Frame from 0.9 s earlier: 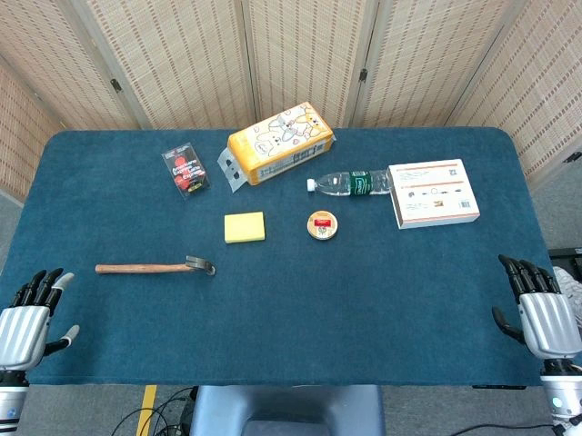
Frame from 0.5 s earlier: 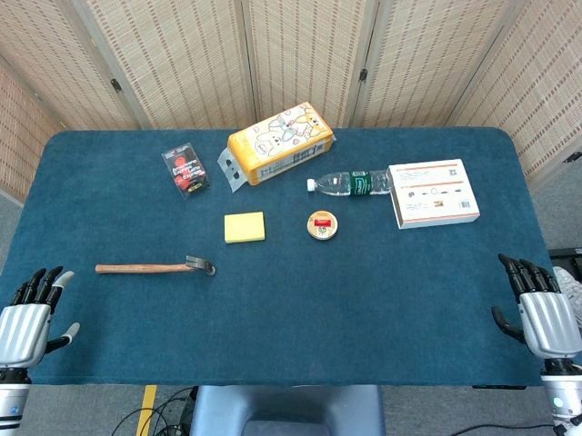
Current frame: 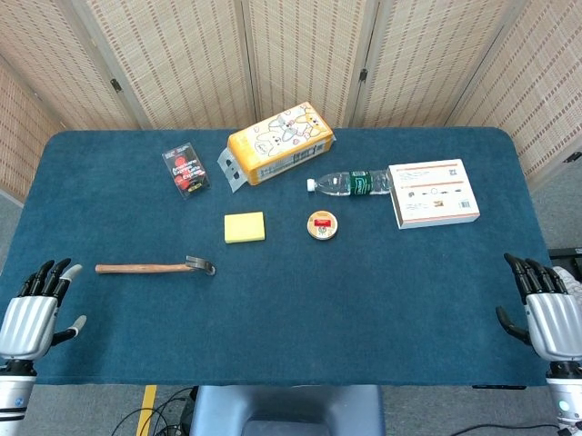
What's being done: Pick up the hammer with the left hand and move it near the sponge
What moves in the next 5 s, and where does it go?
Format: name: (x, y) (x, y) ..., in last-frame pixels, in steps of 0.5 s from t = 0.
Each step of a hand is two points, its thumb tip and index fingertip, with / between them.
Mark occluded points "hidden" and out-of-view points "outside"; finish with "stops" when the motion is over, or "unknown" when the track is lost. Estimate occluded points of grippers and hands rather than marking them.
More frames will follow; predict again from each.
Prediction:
claw hammer with wooden handle: (159, 267) (159, 267) (159, 267) (159, 267) (159, 267) (159, 267) (159, 267) (159, 268) (157, 268) (160, 251) (175, 230)
left robot hand: (85, 317)/(80, 266) (120, 298)/(124, 249) (149, 291)/(158, 248) (170, 284)/(181, 250) (174, 279)/(183, 254) (174, 278)/(182, 256) (174, 277)/(181, 258) (172, 273)/(179, 260) (173, 271)/(178, 258) (180, 255)/(186, 241) (197, 236)/(205, 222)
right robot hand: (498, 308)/(506, 254) (502, 304)/(510, 250) stops

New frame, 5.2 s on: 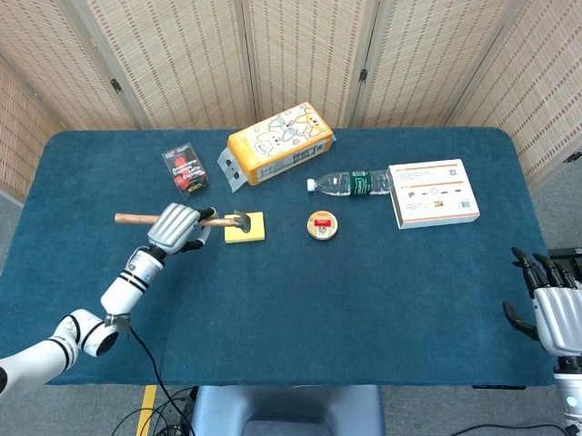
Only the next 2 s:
claw hammer with wooden handle: (185, 221) (190, 222) (184, 228) (181, 262) (188, 274)
left robot hand: (208, 228)/(216, 214) (212, 227)/(218, 215) (205, 234)/(213, 221) (195, 273)/(212, 243) (142, 270)/(138, 225)

